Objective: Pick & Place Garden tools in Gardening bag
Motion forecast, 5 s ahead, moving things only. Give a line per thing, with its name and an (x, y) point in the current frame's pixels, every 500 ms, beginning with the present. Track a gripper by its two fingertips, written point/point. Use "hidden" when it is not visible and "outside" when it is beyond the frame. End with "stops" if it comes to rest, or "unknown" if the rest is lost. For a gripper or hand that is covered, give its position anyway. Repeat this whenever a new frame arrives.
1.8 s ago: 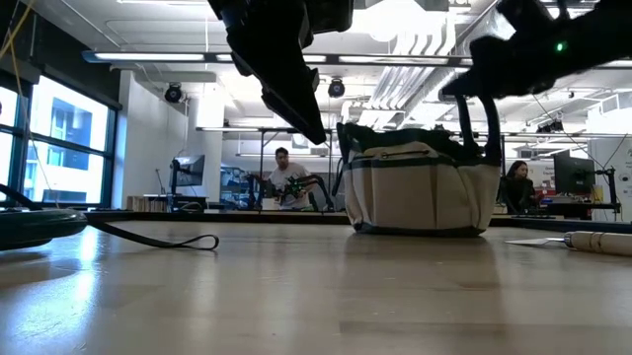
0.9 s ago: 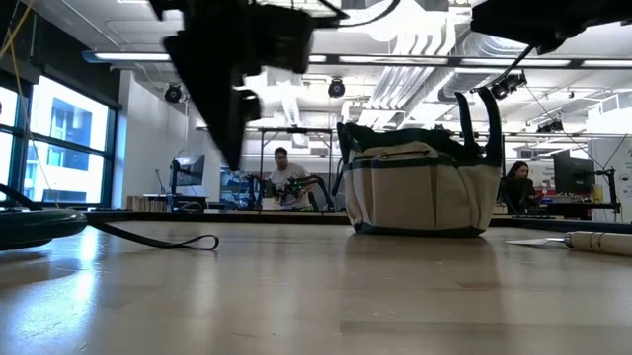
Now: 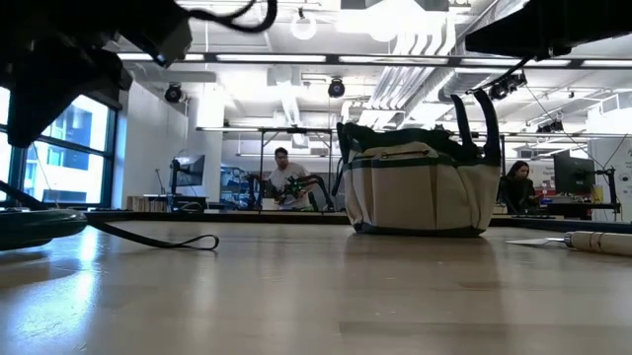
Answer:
robot's left gripper: (22, 146)/outside outside outside outside outside outside outside outside outside outside outside
robot's right gripper: (466, 40)/(467, 45) (467, 1)/(472, 5) outside (440, 17)/(445, 22) (441, 23)/(445, 26) (441, 40)/(444, 42) (442, 47)/(444, 49) (442, 51)/(445, 53) stops

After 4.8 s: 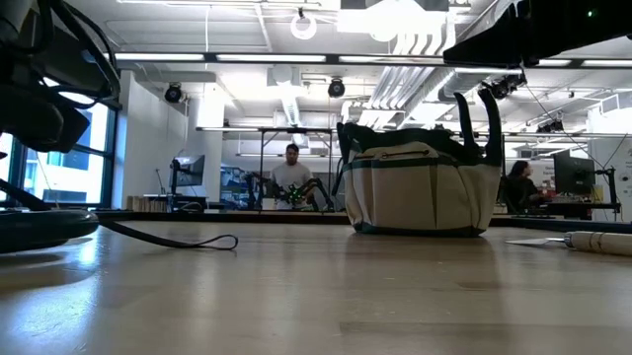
wooden-handled trowel: hidden hidden (194, 8) hidden hidden hidden hidden hidden hidden (368, 2) (368, 4)
robot's left gripper: outside (22, 134)/(30, 135) (198, 19)/(202, 15) outside outside outside outside outside outside outside outside
robot's right gripper: (444, 55)/(444, 58) (446, 27)/(442, 36) outside outside outside outside outside outside outside outside outside

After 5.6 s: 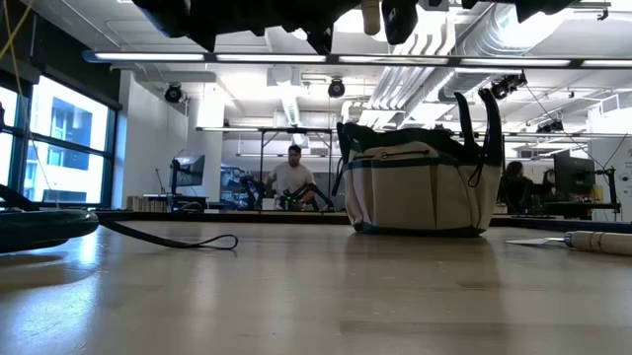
wooden-handled trowel: (370, 6) (378, 19) (386, 33) (378, 37) (357, 71) (345, 103) (344, 120) (345, 128) stops
robot's left gripper: outside (377, 26)/(375, 8) (339, 99)/(354, 93) (330, 115)/(344, 112) (288, 159)/(297, 165) (273, 171)/(282, 177) (274, 171)/(283, 176) (275, 171)/(283, 177) (296, 130)/(314, 135) (311, 113)/(331, 114) (326, 99)/(343, 96)
robot's right gripper: outside outside (370, 29)/(372, 32) (380, 56)/(383, 59) (333, 85)/(336, 87) (340, 107)/(343, 108) (338, 133)/(342, 132) (338, 136)/(342, 136) (339, 141)/(343, 142) stops

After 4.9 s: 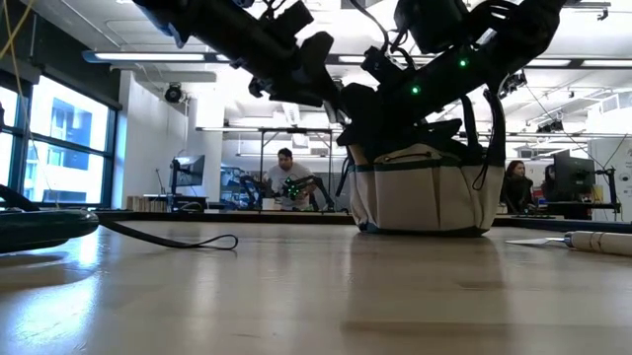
beige and green gardening bag: (426, 179) (426, 179) (425, 179) (426, 179) (463, 158) (487, 154) (481, 168) stops
wooden-handled trowel: (347, 132) (347, 132) (349, 132) (350, 132) (361, 119) (370, 112) (372, 119) stops
robot's left gripper: (324, 102)/(342, 99) (337, 107)/(339, 106) (341, 104)/(341, 104) (342, 105)/(342, 105) (347, 100)/(347, 100) (347, 102)/(347, 102) (347, 103)/(347, 103) stops
robot's right gripper: (341, 143)/(345, 143) (340, 142)/(344, 143) (338, 142)/(344, 143) (339, 132)/(357, 129) (371, 24)/(388, 32) (386, 10)/(401, 22) (376, 42)/(389, 62) (372, 29)/(381, 59) (369, 31)/(377, 64) (367, 25)/(374, 60) (367, 26)/(374, 60)

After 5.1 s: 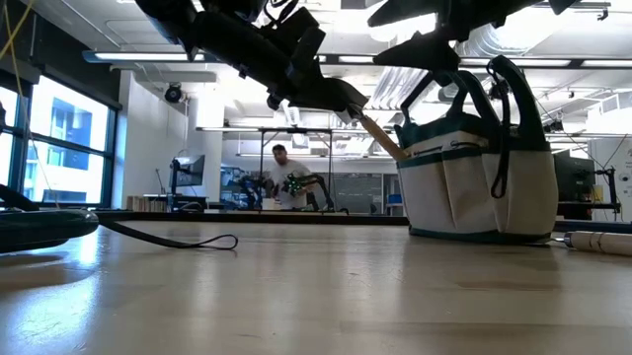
robot's right gripper: (368, 24)/(373, 58) (372, 14)/(373, 58) (373, 25)/(376, 66) (372, 23)/(376, 65) (372, 24)/(376, 65) (370, 24)/(375, 64) (371, 26)/(374, 59) (374, 42)/(375, 51) (374, 45)/(374, 48) (383, 10)/(383, 11) (469, 90)/(469, 90)

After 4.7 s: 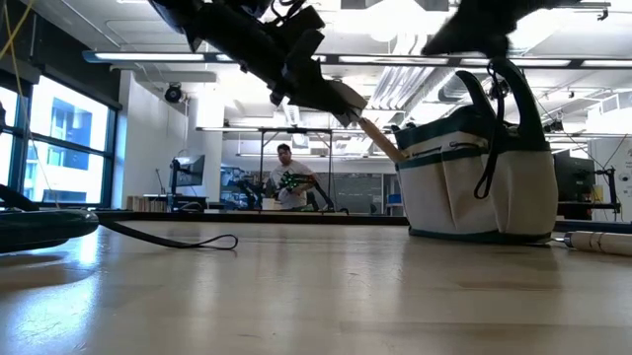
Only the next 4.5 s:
wooden-handled trowel: (366, 124) (369, 119) (366, 123) (363, 127) (361, 122) (366, 119) (384, 127) (387, 127) (391, 126) (392, 124)
robot's left gripper: (344, 110)/(344, 110) (347, 105)/(347, 105) (347, 105)/(347, 105) (339, 116)/(339, 116) (339, 108)/(339, 108) (343, 111)/(343, 111) (363, 112)/(363, 112) (378, 110)/(378, 110) stops
robot's right gripper: (421, 52)/(421, 52) (495, 119)/(495, 119) (509, 159)/(509, 159) (471, 171)/(471, 171) (468, 172)/(468, 172) (480, 175)/(480, 175) (475, 173)/(475, 173) (473, 172)/(473, 172) (464, 169)/(464, 169) (489, 160)/(489, 160)

